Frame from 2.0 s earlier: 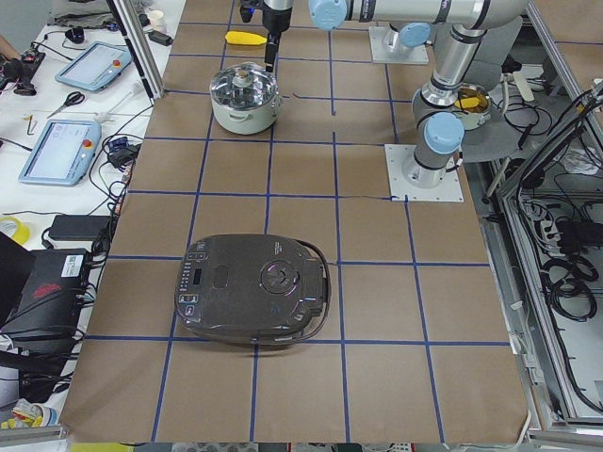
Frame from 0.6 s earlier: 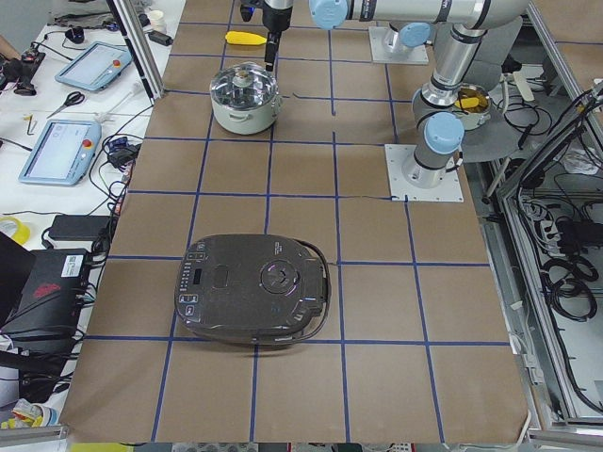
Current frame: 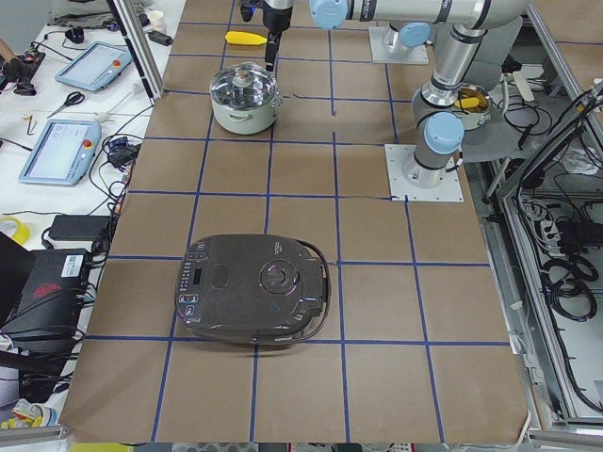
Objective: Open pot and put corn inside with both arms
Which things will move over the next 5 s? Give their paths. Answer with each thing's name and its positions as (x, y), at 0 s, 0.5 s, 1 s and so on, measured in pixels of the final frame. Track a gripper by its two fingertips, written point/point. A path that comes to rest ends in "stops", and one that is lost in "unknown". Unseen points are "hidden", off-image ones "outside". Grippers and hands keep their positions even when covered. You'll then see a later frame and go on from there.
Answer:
glass pot lid: (244, 86) (244, 86) (244, 86) (244, 86) (244, 86) (243, 85) (242, 85) (241, 107) (240, 129) (239, 152) (246, 172)
robot's left gripper: (269, 73)/(273, 55) (268, 75)/(272, 57) (253, 85)/(256, 67) (238, 80)/(241, 63) (238, 82)/(240, 66) (241, 86)/(243, 73) (240, 81)/(241, 73) (231, 79)/(232, 70) (231, 98)/(234, 89) (237, 146)/(241, 135) (247, 177)/(249, 166)
robot's right gripper: outside outside outside outside outside outside outside (281, 5)/outside (266, 14)/(268, 1) (250, 25)/(255, 11) (243, 36)/(249, 23)

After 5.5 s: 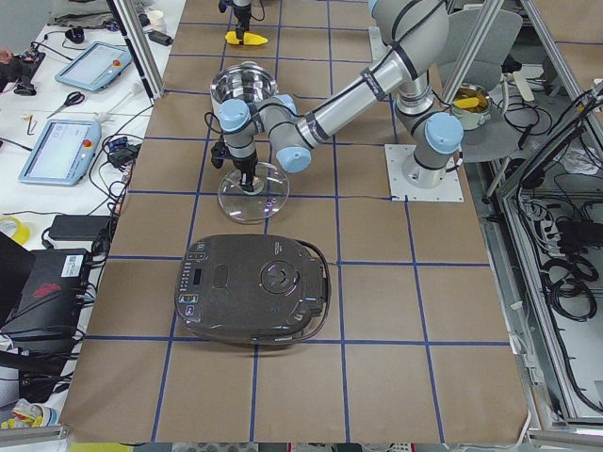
yellow corn cob: (246, 39) (239, 35) (232, 31) (225, 27) (236, 58) (241, 76) (243, 90) (245, 101) stops
robot's left gripper: (251, 192)/(253, 181) (258, 195)/(259, 184) (254, 191)/(257, 174) (248, 135)/(252, 114) (269, 80)/(273, 61) (280, 78)/(283, 60) (275, 74)/(277, 56) (272, 70)/(274, 52) (269, 68)/(271, 50) stops
robot's right gripper: (242, 48)/(247, 36) (243, 47)/(245, 39) (234, 33)/(236, 27) (224, 33)/(224, 27) (235, 70)/(234, 64) (240, 83)/(239, 77) (242, 83)/(239, 69) (250, 51)/(249, 37) (253, 12)/outside outside outside

